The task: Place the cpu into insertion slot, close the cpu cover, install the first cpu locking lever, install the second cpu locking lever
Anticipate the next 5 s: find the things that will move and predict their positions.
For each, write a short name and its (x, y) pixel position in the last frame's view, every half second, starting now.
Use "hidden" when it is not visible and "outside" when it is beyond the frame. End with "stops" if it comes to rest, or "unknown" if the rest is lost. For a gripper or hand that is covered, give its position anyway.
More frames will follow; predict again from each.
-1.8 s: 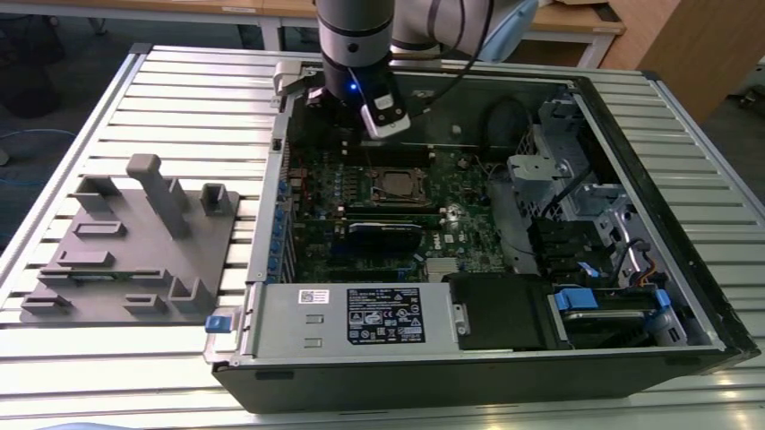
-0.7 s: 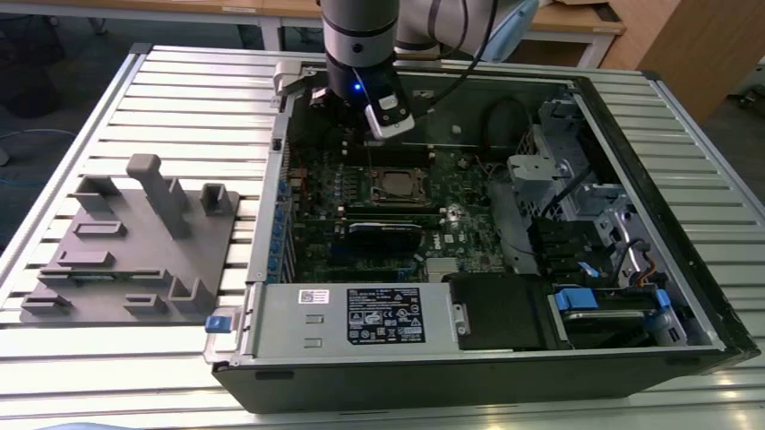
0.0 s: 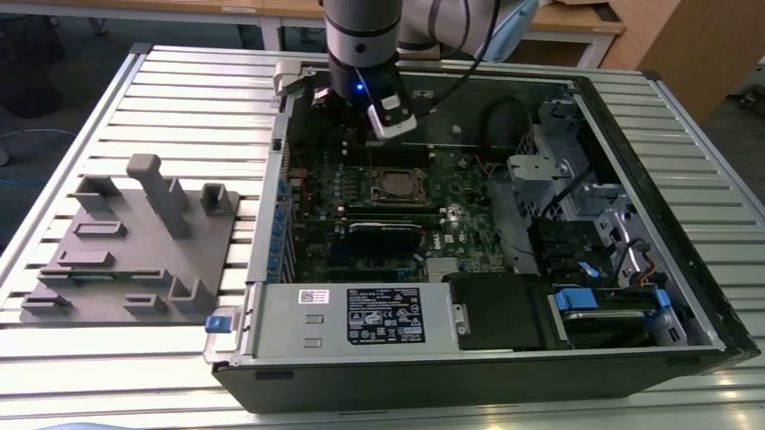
metal cpu locking lever: (369, 152) (370, 152) (371, 152) (373, 151) (375, 151) (377, 150) (391, 158) stops

